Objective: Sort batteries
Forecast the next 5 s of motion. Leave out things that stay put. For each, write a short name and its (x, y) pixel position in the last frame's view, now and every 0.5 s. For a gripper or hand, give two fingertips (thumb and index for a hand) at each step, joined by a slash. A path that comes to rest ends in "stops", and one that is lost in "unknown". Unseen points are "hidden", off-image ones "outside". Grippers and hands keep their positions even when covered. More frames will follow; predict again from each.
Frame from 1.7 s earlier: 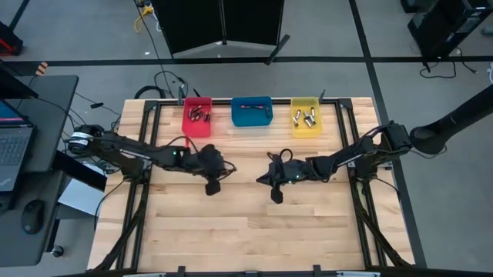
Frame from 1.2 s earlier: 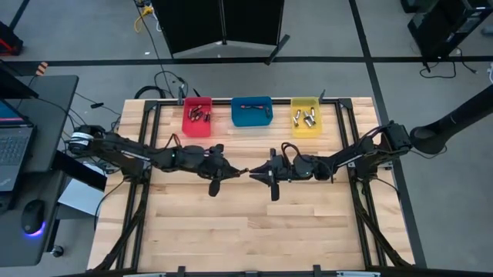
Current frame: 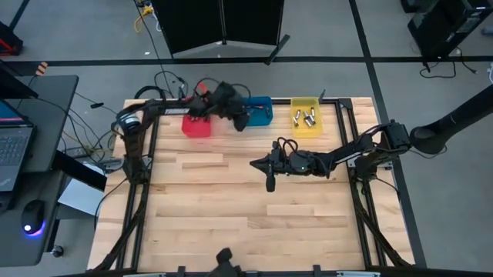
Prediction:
robot's left gripper: (248, 116)/(248, 117) (248, 111)/(249, 113) (244, 109)/(245, 110) (243, 105)/(244, 106) (245, 104)/(246, 106) (246, 109)/(246, 110) (244, 112)/(245, 113) (243, 109)/(244, 112) (247, 102)/(248, 106) (254, 100)/(254, 100) (254, 100)/(255, 100)
robot's right gripper: (250, 164)/(250, 163) (256, 151)/(256, 151) (261, 144)/(261, 144) stops

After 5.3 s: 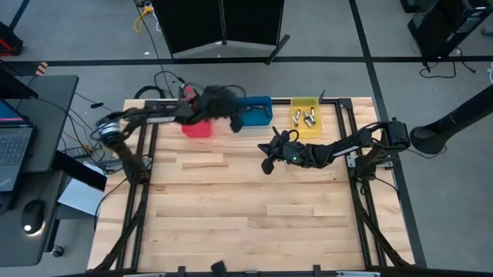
robot's left gripper: (247, 106)/(247, 106) (235, 122)/(235, 122) (229, 130)/(229, 130) (212, 134)/(212, 134) (200, 142)/(200, 142) (194, 147)/(194, 148) (191, 146)/(192, 147) (192, 146)/(192, 146) (192, 146)/(192, 146) (190, 140)/(190, 141) (190, 140)/(190, 140)
robot's right gripper: (259, 146)/(259, 146) (257, 147)/(257, 146) (257, 147)/(257, 146) (257, 147)/(257, 146) (257, 147)/(257, 147) (258, 149)/(258, 149) (276, 148)/(276, 148) (304, 145)/(304, 145) (309, 145)/(309, 145) (312, 134)/(312, 134) (312, 134)/(312, 133)

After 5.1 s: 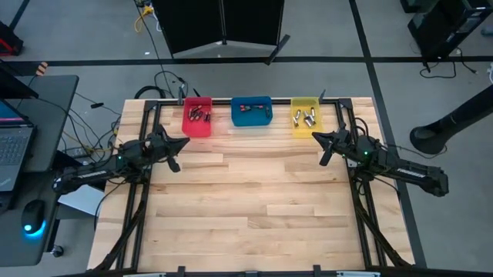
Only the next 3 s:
human hand: outside outside outside (1, 223)/(13, 211) (3, 223)/(16, 210) (8, 222)/(20, 209) (12, 222)/(24, 208)

